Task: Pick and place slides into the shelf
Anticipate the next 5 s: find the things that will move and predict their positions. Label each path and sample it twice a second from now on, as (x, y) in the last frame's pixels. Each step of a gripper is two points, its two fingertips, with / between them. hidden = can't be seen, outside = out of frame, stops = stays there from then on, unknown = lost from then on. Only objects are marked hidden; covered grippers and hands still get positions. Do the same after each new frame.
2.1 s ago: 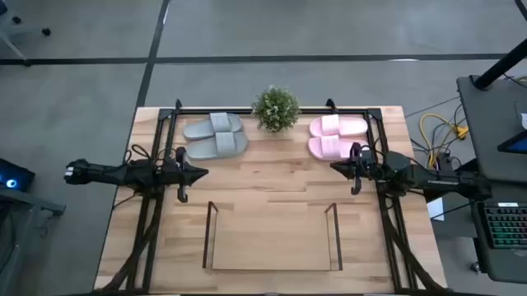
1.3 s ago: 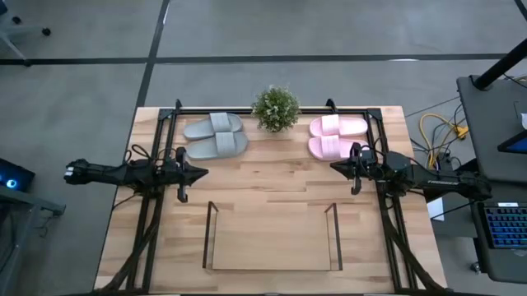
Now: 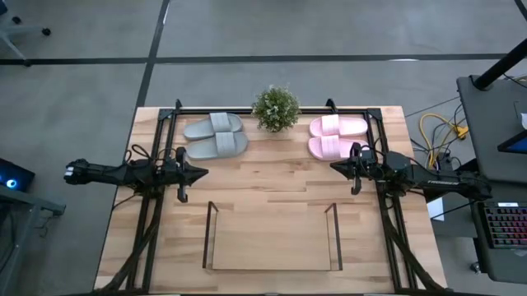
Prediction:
robot's left gripper: (209, 173)/(209, 173) (209, 173)/(209, 173) (209, 173)/(209, 173) (205, 163)/(205, 163) (201, 148)/(201, 149) (196, 136)/(196, 140) (198, 133)/(199, 138) (202, 136)/(203, 141) (203, 136)/(204, 141) (206, 138)/(207, 143) (208, 139)/(209, 144)
robot's right gripper: (330, 165)/(330, 165) (330, 165)/(330, 165) (331, 162)/(331, 162) (332, 153)/(332, 153) (334, 150)/(333, 150) (351, 136)/(347, 133) (345, 128)/(349, 127) (332, 131)/(339, 130) (335, 124)/(343, 125) stops

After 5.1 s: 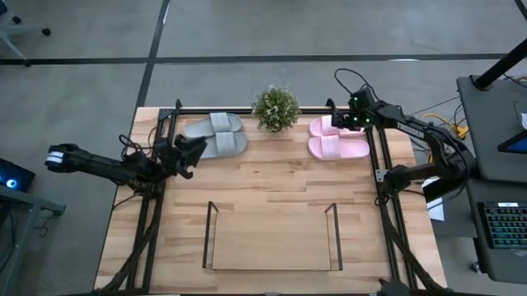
pink slide sandal: (338, 126) (338, 127) (338, 127) (341, 126) (339, 118) (336, 113) (329, 127) (323, 140) (314, 149) (308, 158) (306, 160)
robot's left gripper: (208, 139)/(209, 144) (208, 139)/(209, 144) (208, 138)/(209, 143) (209, 139)/(210, 144) (212, 141)/(212, 146) (217, 146)/(217, 151) (234, 162)/(233, 167) (251, 166)/(251, 174) (262, 169)/(261, 178) (273, 176)/(274, 178) (278, 180)/(279, 180)
robot's right gripper: (334, 125)/(341, 126) (328, 126)/(336, 127) (331, 125)/(333, 126) (333, 124)/(333, 124) (338, 116)/(338, 116) (333, 114)/(333, 114) (328, 130)/(328, 130) (325, 143)/(325, 143) (316, 153)/(316, 153) (311, 163)/(311, 163) (308, 164)/(308, 164)

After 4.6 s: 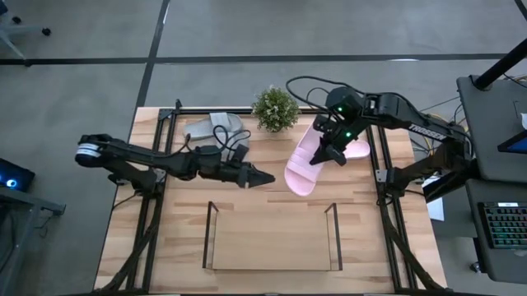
pink slide sandal: (307, 160) (305, 160) (305, 161) (305, 161) (303, 159) (301, 157) (300, 155) (298, 151) (299, 147) (299, 141) (297, 132)
robot's left gripper: (274, 177)/(275, 179) (279, 181)/(281, 180) (288, 183)/(290, 183) (289, 178)/(291, 178) (289, 176)/(291, 176) (290, 172)/(290, 172) (289, 172)/(289, 172) (287, 172)/(288, 172) (287, 173)/(287, 173) (287, 156)/(287, 156) (286, 144)/(286, 144)
robot's right gripper: (310, 164)/(310, 164) (308, 165)/(308, 165) (308, 165)/(308, 165) (306, 165)/(306, 165) (305, 164)/(305, 164) (303, 163)/(303, 163) (301, 159)/(301, 158) (299, 151)/(299, 149) (306, 125)/(306, 122) (326, 111)/(327, 104) (323, 129)/(325, 119)

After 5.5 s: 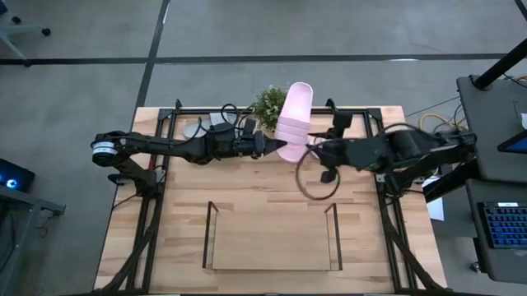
pink slide sandal: (294, 123) (295, 124) (296, 125) (296, 123) (296, 121) (296, 123) (296, 125) (298, 125) (302, 121) (307, 118) (309, 119)
robot's left gripper: (286, 142)/(286, 142) (286, 143)/(286, 143) (287, 144)/(287, 143) (287, 144)/(287, 143) (288, 143)/(288, 142) (288, 142)/(288, 142) (288, 143)/(288, 142) (288, 144)/(288, 141) (288, 141)/(287, 138) (286, 138)/(286, 134) (277, 124)/(276, 125)
robot's right gripper: (306, 143)/(308, 134) (296, 150)/(298, 141) (294, 150)/(296, 139) (296, 145)/(298, 134) (296, 139)/(298, 130) (297, 131)/(298, 129) (298, 128)/(298, 128) (299, 128)/(299, 128) (301, 125)/(301, 125) (308, 120)/(308, 120) (318, 120)/(318, 120)

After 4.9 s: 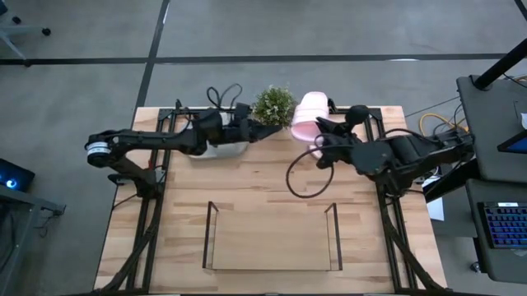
pink slide sandal: (310, 118) (306, 125) (280, 141) (275, 140) (270, 139) (265, 137) (267, 135) (268, 132) (268, 133) (265, 133) (264, 140)
robot's left gripper: (281, 126)/(280, 126) (252, 124)/(252, 133) (221, 123)/(221, 132) (236, 134)/(237, 145) (245, 130)/(247, 141) (253, 134)/(254, 145) (254, 128)/(256, 139) (254, 126)/(256, 135) (255, 129)/(255, 130) (251, 124)/(251, 124) (240, 131)/(240, 131)
robot's right gripper: (317, 119)/(317, 119) (314, 125)/(314, 125) (287, 144)/(287, 144) (276, 138)/(276, 138) (274, 136)/(274, 136) (270, 140)/(270, 140) (269, 139)/(269, 139) (267, 140)/(267, 140) (267, 140)/(267, 140) (276, 135)/(279, 129) (302, 113)/(311, 106)

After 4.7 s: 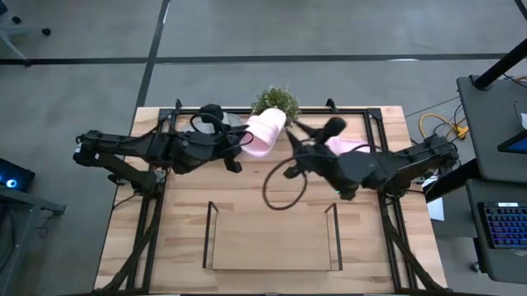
pink slide sandal: (263, 132) (264, 146) (268, 163) (269, 182) (270, 188) (270, 178) (270, 175) stops
robot's left gripper: (248, 125)/(248, 125) (236, 139)/(236, 139) (255, 164)/(255, 164) (252, 184)/(252, 184) (251, 190)/(251, 190) (254, 181)/(254, 181) (255, 174)/(255, 174) stops
robot's right gripper: (289, 125)/(295, 117) (305, 112)/(314, 104) (308, 111)/(316, 103) (306, 115)/(313, 107) (312, 139)/(314, 133) (301, 146)/(304, 146) (300, 143)/(302, 141) (299, 158)/(298, 153) (293, 167)/(291, 161) (283, 178)/(280, 172) (286, 176)/(286, 176)

